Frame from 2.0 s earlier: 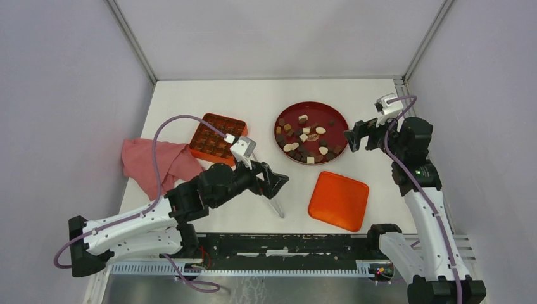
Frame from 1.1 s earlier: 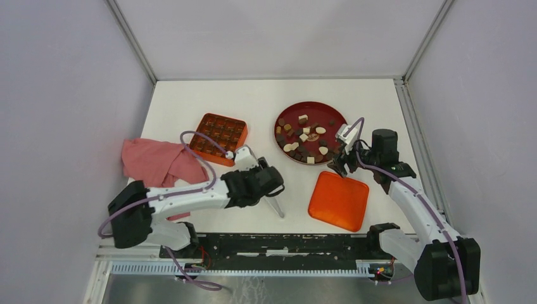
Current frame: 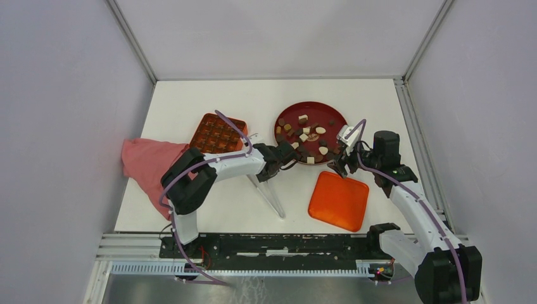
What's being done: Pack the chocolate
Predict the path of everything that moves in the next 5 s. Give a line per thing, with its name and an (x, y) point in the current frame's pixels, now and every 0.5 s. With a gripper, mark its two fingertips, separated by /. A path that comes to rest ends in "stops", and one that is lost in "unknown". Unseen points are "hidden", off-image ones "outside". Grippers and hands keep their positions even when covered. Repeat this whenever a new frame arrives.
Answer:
metal tongs with white handle: (265, 186) (264, 188) (270, 191) (285, 183) (296, 164) (303, 163) (307, 164) (309, 165) (310, 161) stops
robot's left gripper: (261, 175)/(266, 173) (264, 176)/(265, 175) (273, 176)/(273, 176) (292, 180)/(292, 180) (307, 159)/(307, 159) (311, 160)/(311, 160) (315, 163)/(315, 163) (311, 159)/(314, 172) (282, 175)/(286, 191) (304, 169)/(308, 185) (313, 166)/(316, 180)
robot's right gripper: (327, 164)/(337, 149) (327, 165)/(336, 149) (325, 166)/(334, 150) (317, 176)/(321, 159) (314, 169)/(315, 153) (311, 154)/(310, 142) (306, 150)/(305, 143) (303, 146)/(303, 146) (305, 141)/(305, 141) (305, 136)/(305, 136) (306, 136)/(306, 136)

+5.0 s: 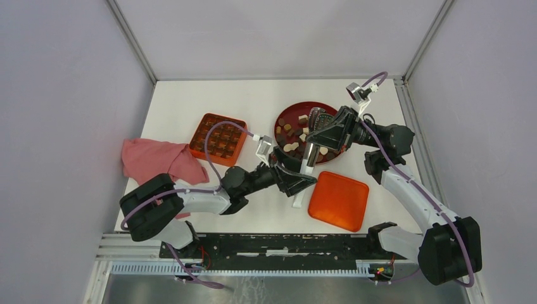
metal tongs with white handle: (310, 158) (311, 156) (312, 154) (313, 154) (314, 154) (315, 154) (314, 154) (314, 154) (309, 155) (297, 151) (292, 148)
robot's left gripper: (314, 165)/(317, 179) (320, 158)/(323, 169) (320, 159)/(323, 166) (323, 161)/(324, 164) (323, 162)/(324, 165) (323, 161)/(325, 166) (323, 161)/(325, 167) (323, 162)/(325, 167) (319, 162)/(321, 167) (305, 155)/(308, 159) (287, 152)/(293, 153)
robot's right gripper: (306, 135)/(306, 135) (308, 131)/(308, 131) (309, 130)/(309, 130) (309, 128)/(309, 128) (310, 129)/(310, 129) (310, 129)/(310, 129) (310, 129)/(310, 129) (310, 129)/(310, 129) (311, 132)/(310, 128) (313, 142)/(314, 130) (332, 138)/(342, 125)

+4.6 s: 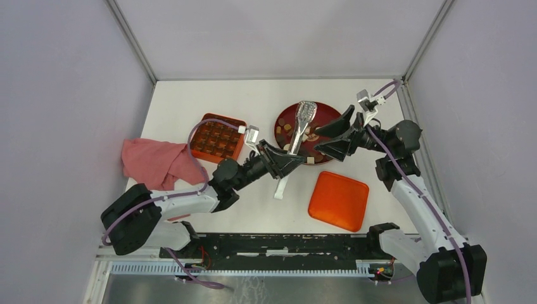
metal tongs with white handle: (294, 149) (291, 148) (289, 147) (289, 140) (292, 141) (296, 142) (298, 143) (298, 144) (297, 143) (268, 138) (231, 132)
robot's left gripper: (302, 154)/(305, 157) (284, 152)/(291, 152) (283, 155)/(291, 156) (287, 145)/(295, 147) (287, 143)/(296, 145) (290, 148)/(299, 151) (291, 149)/(300, 152) (292, 149)/(299, 152) (292, 149)/(300, 152) (288, 146)/(295, 149) (240, 128)/(248, 129)
robot's right gripper: (314, 144)/(315, 130) (336, 140)/(347, 129) (338, 143)/(350, 132) stops

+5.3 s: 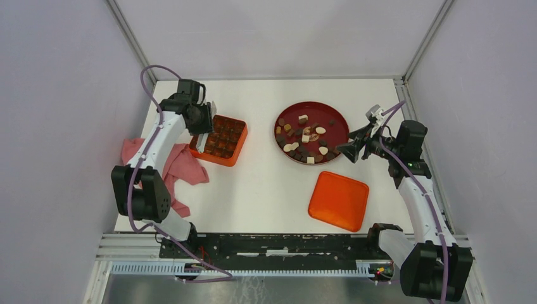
metal tongs with white handle: (206, 128) (204, 129) (204, 132) (204, 132) (205, 132) (210, 132) (236, 138) (271, 146) (273, 144) stops
robot's left gripper: (206, 133)/(214, 132) (201, 135)/(210, 134) (202, 139)/(210, 138) (201, 139)/(209, 138) (200, 139)/(209, 138) (206, 136)/(214, 135) (253, 152)/(259, 153) (270, 151)/(277, 153) stops

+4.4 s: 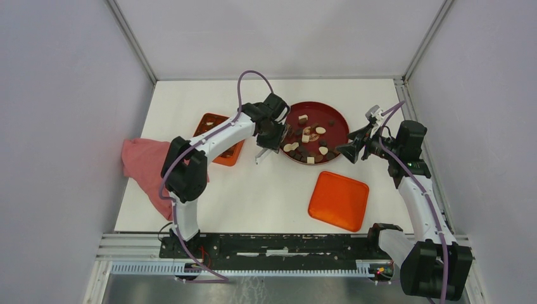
metal tongs with white handle: (274, 142) (275, 143) (276, 144) (277, 144) (276, 142) (259, 135) (222, 130) (209, 131) stops
brown chocolate piece: (290, 133) hidden hidden hidden hidden (268, 117) (232, 113) hidden hidden hidden hidden
robot's left gripper: (271, 150)/(278, 152) (272, 150)/(279, 153) (272, 149)/(279, 151) (271, 150)/(279, 153) (274, 149)/(277, 151) (266, 141)/(270, 142) (220, 135)/(224, 135) (209, 136)/(213, 136) (209, 138)/(214, 138) stops

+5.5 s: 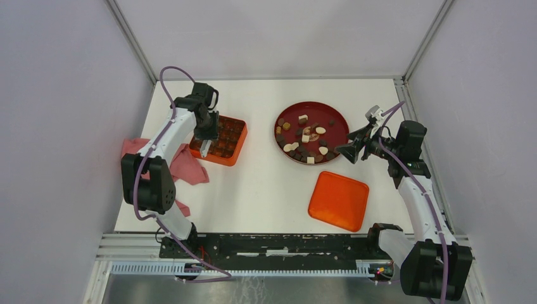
metal tongs with white handle: (210, 134) (212, 134) (257, 147) (279, 145) (282, 141) (283, 139) (284, 139) (285, 140) (283, 137) (266, 133) (226, 133)
dark chocolate piece: (298, 133) (298, 133) (298, 133) (298, 133) (298, 133) (298, 133) (298, 133) (298, 132) (297, 126) (281, 118) (236, 116)
robot's left gripper: (208, 142)/(215, 142) (212, 141)/(219, 141) (260, 153)/(265, 154) (278, 151)/(284, 153) (279, 147)/(285, 149) (279, 147)/(286, 149) (280, 147)/(288, 150) (280, 148)/(287, 151) (280, 146)/(287, 149) (267, 138)/(274, 140) (223, 138)/(231, 138)

